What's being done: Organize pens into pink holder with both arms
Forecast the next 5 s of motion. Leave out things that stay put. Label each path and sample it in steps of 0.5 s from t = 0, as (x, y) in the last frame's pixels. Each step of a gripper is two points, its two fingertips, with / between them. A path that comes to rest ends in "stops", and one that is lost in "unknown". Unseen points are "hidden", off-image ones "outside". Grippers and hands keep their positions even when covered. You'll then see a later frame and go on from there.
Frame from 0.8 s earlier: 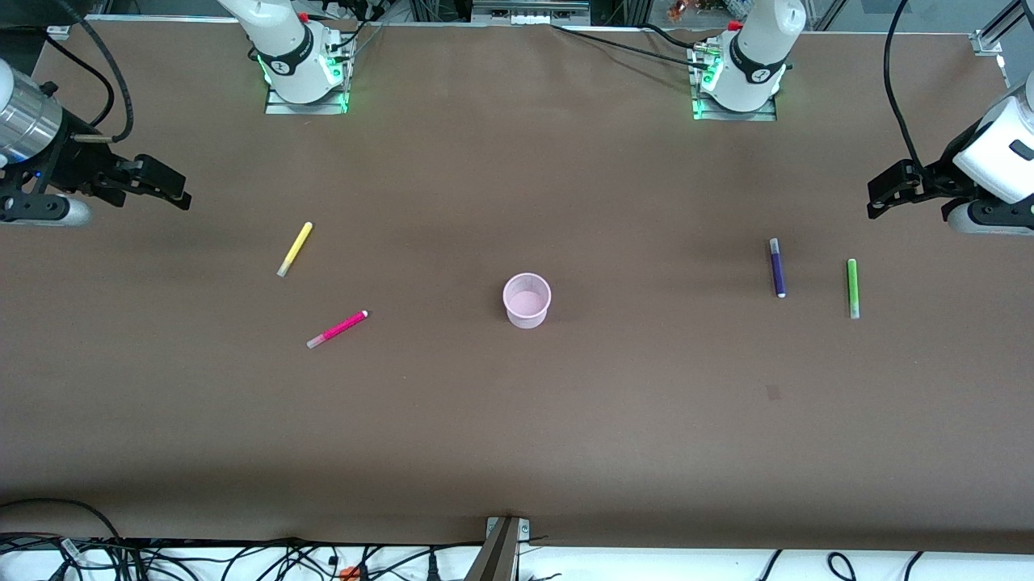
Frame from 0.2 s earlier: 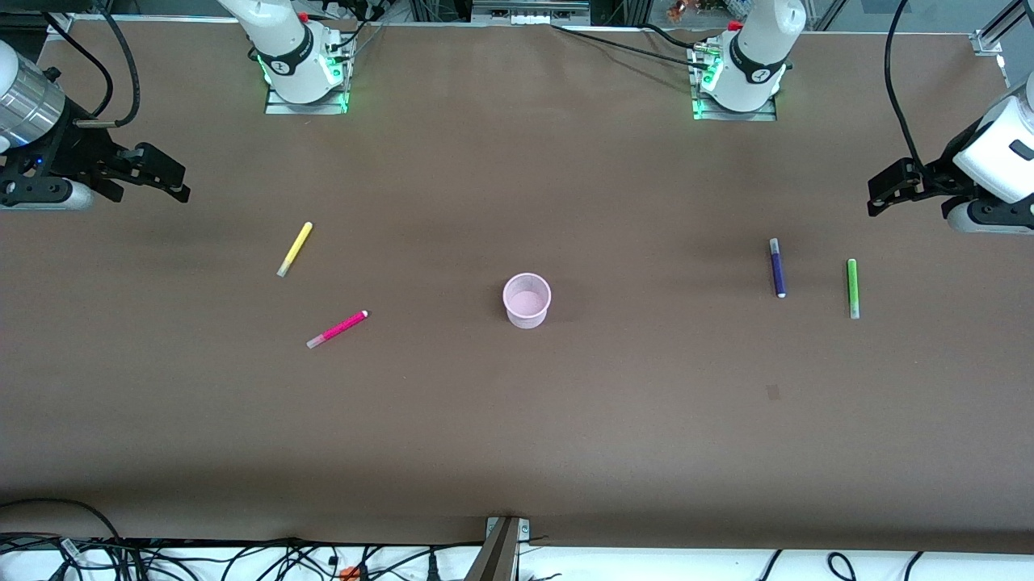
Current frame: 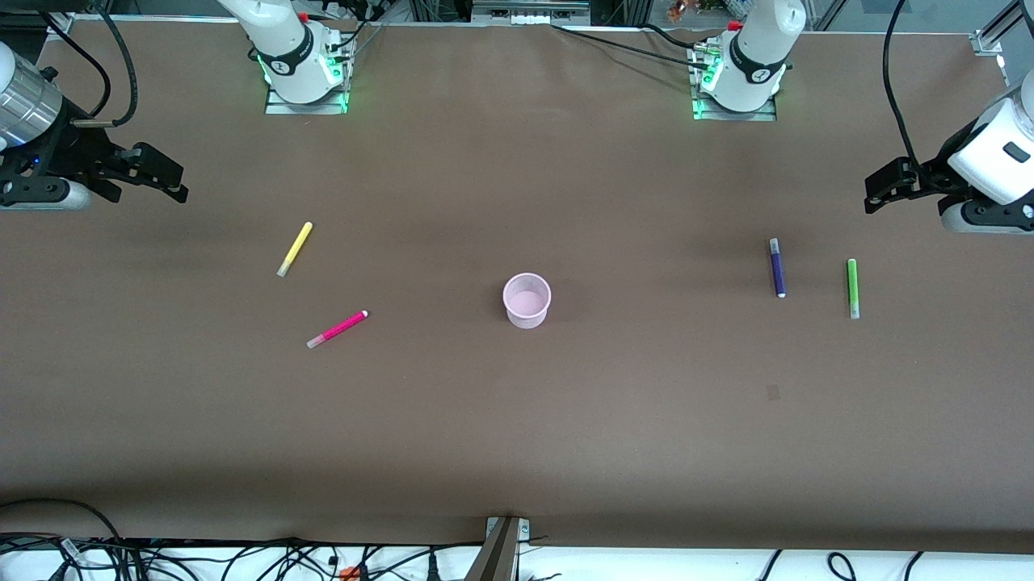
purple pen: (777, 268) (777, 268) (777, 268) (777, 268) (777, 268) (777, 268) (780, 268) (793, 266) (774, 267) (679, 275) (596, 287)
robot's left gripper: (868, 207)/(935, 210) (840, 240)/(901, 242) (805, 257)/(860, 260) (772, 277)/(817, 279) (754, 286)/(793, 288) (760, 286)/(784, 287) (774, 289)/(782, 290) (793, 290)/(802, 290) (759, 293)/(768, 294) (669, 294)/(675, 299) (578, 299)/(581, 307)
robot's right gripper: (120, 197)/(181, 197) (120, 197)/(181, 198) (120, 197)/(181, 198) (116, 199)/(175, 201) (102, 199)/(161, 202) (101, 202)/(159, 206) (127, 192)/(184, 195) (215, 239)/(261, 257) (309, 285)/(340, 313) (337, 302)/(360, 328) (350, 314)/(360, 326)

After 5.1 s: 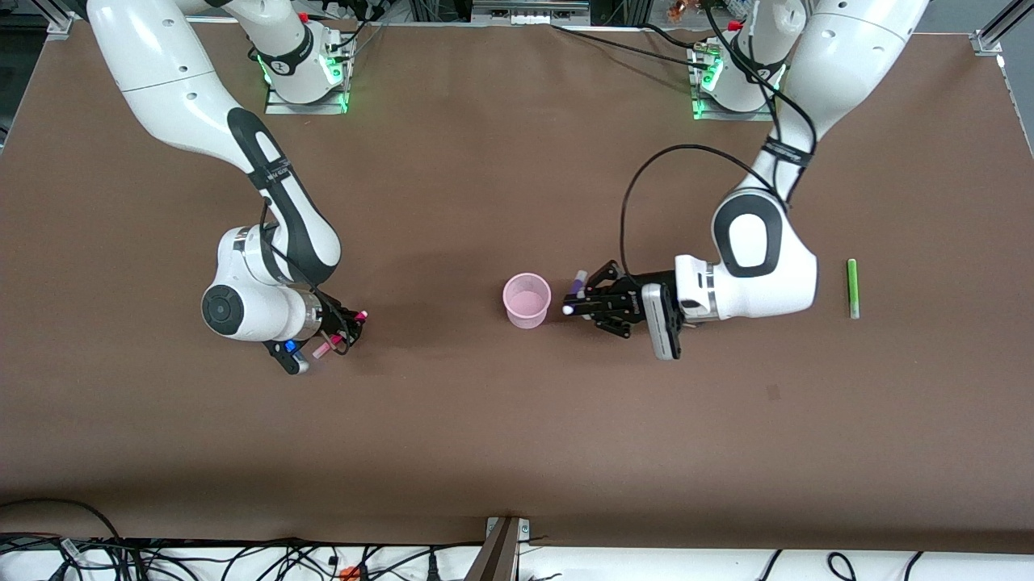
purple pen: (575, 292) (536, 302) (532, 299) (526, 300) stops
pink pen: (339, 334) (360, 306) (387, 278) (432, 269) (478, 273) (512, 277) (537, 282) (531, 293) stops
robot's left gripper: (562, 301)/(565, 310) (528, 304)/(529, 314) (524, 296)/(530, 329) (570, 308)/(581, 359) (662, 301)/(665, 349) (709, 280)/(723, 320) (755, 266)/(789, 298) (814, 259)/(868, 280) (871, 240)/(938, 254) (872, 219)/(940, 231) (855, 216)/(923, 231)
robot's right gripper: (353, 317)/(359, 323) (373, 285)/(378, 291) (399, 247)/(404, 253) (428, 241)/(431, 249) (516, 254)/(519, 263) (563, 258)/(564, 267) (554, 267)/(555, 276) (544, 269)/(546, 294) (510, 282)/(513, 328) (416, 268)/(438, 301) (278, 225)/(319, 240)

